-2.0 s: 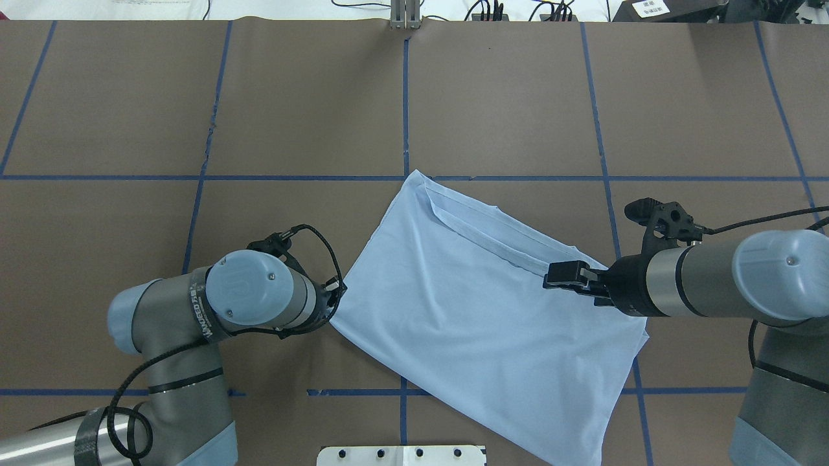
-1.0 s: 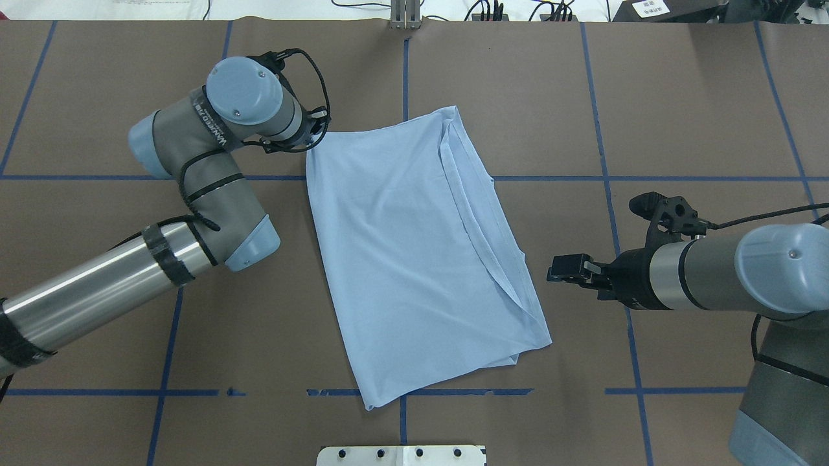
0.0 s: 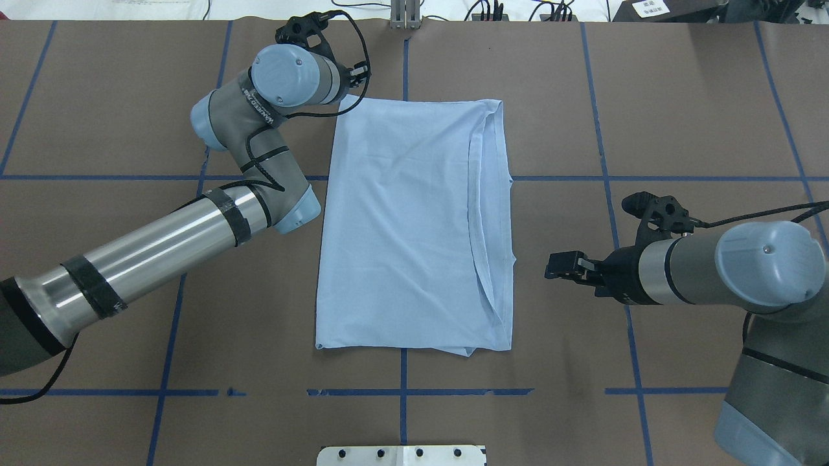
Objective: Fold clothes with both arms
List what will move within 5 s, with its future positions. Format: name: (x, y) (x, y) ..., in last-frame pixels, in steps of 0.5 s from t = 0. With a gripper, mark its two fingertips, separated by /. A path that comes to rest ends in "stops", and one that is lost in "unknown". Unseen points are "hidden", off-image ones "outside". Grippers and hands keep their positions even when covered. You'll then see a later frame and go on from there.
robot's left gripper: (345, 86)/(353, 82) (301, 80)/(339, 64) (274, 109)/(315, 91) (265, 118)/(309, 100) (267, 119)/(310, 101) stops
robot's right gripper: (547, 271)/(593, 288) (515, 259)/(561, 274) (477, 257)/(526, 260) (468, 267)/(516, 259) (475, 278)/(521, 267) (480, 281)/(527, 269) (488, 279)/(534, 267) (516, 268)/(563, 254) (522, 251)/(571, 237) (477, 223)/(523, 209) (475, 219)/(520, 205)

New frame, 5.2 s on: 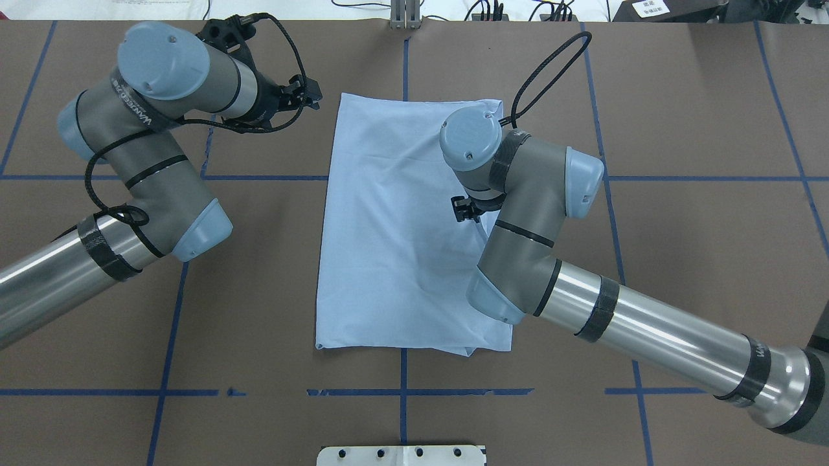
robot's left gripper: (271, 123)/(315, 105) (274, 121)/(317, 103) (277, 124)/(320, 105) (305, 185)/(346, 160) (314, 290)/(354, 259) (310, 337)/(349, 304) (310, 349)/(346, 320) (310, 347)/(341, 322) (325, 335)/(327, 333) (328, 335)/(329, 334) (326, 341)/(328, 340)
robot's right gripper: (479, 218)/(524, 204) (512, 200)/(556, 185) (530, 171)/(576, 155) (514, 177)/(561, 165) (518, 196)/(569, 190) (508, 207)/(560, 203) (508, 209)/(559, 206) (508, 209)/(559, 206) (509, 210)/(560, 207) (513, 214)/(564, 210) (485, 239)/(536, 245)

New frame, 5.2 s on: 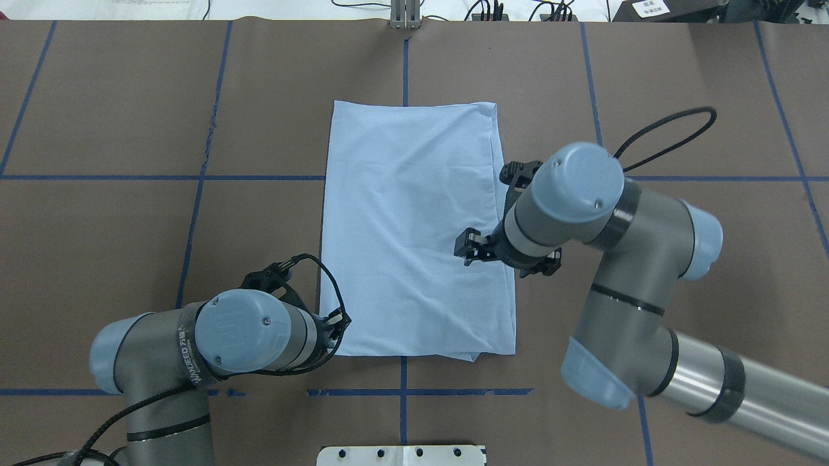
robot's right gripper: (470, 260)/(521, 270) (450, 312)/(497, 335) (461, 333)/(506, 358) (464, 339)/(509, 363) (462, 337)/(507, 362) (460, 336)/(505, 360) (456, 336)/(501, 360) (457, 336)/(502, 360) (461, 339)/(496, 358) (464, 339)/(488, 353) (471, 340)/(474, 341)

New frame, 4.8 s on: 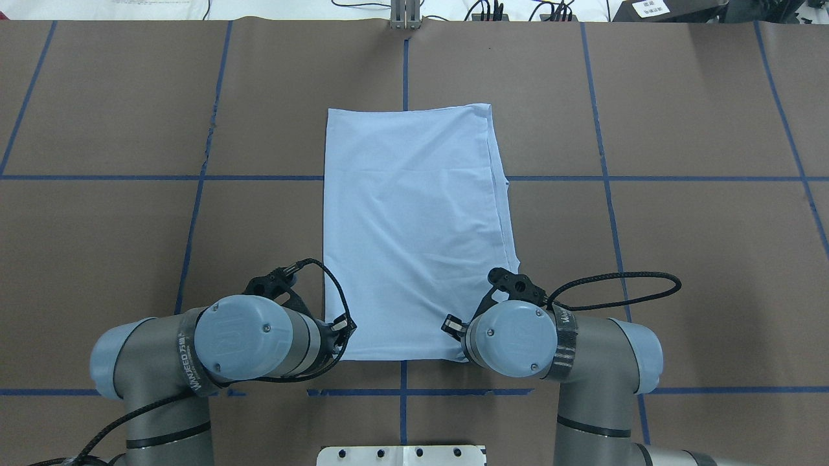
light blue shirt: (418, 237) (416, 239) (405, 274) (398, 286) (397, 271) (399, 248) (399, 241) (398, 236) stops
robot's left gripper: (333, 348)/(334, 347) (335, 349)/(336, 348) (327, 391)/(328, 390) (309, 421)/(310, 420) (305, 339)/(307, 338) (306, 261)/(307, 260) (301, 174)/(308, 169) (274, 154)/(312, 133) (212, 135)/(258, 117) (43, 91)/(97, 90) outside
robot's right gripper: (469, 340)/(479, 346) (469, 338)/(472, 340) (465, 363)/(468, 365) (461, 382)/(465, 384) (455, 295)/(458, 297) (437, 238)/(440, 240) (434, 171)/(444, 175) (424, 127)/(462, 145) (438, 138)/(485, 150) (580, 117)/(634, 114) (794, 142)/outside

